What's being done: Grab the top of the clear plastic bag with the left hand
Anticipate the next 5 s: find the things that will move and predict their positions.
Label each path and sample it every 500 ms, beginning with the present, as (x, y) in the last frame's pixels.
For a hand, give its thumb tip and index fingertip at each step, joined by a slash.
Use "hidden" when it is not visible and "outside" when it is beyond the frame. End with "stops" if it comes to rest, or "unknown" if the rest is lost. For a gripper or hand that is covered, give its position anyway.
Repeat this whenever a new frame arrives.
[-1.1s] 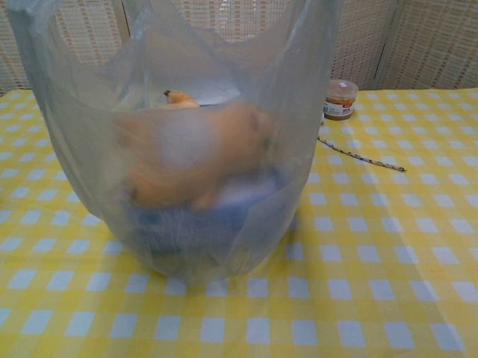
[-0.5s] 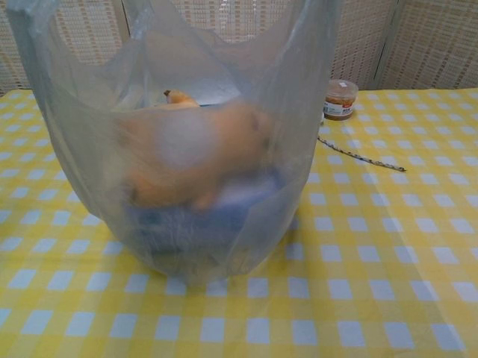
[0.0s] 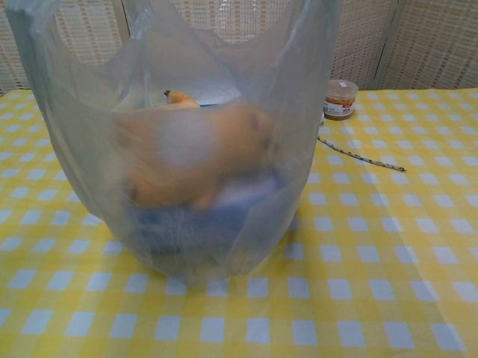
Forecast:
clear plastic bag with contents: (185, 136) (184, 136) (182, 136) (179, 136) (177, 136) (176, 138) (177, 140) (179, 143) (186, 145) (194, 147) (199, 148)
black five-fingered robot hand: outside outside (3, 146)/(75, 0) (34, 146)/(111, 0) (36, 138)/(115, 0) (64, 141)/(144, 0) (85, 153)/(167, 2) (100, 162)/(188, 7) (124, 157)/(227, 17) (156, 141)/(265, 22) (184, 125)/(289, 15)

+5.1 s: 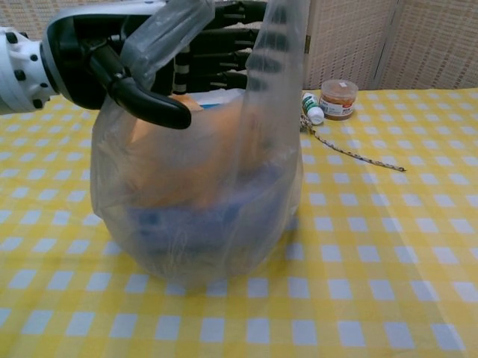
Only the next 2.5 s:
clear plastic bag with contents: (200, 148) (204, 145) (207, 141) (210, 136) (211, 131) (202, 128)
black five-fingered robot hand: (190, 122)/(294, 14) (231, 79)/(328, 0) (266, 20)/(351, 0) outside outside outside

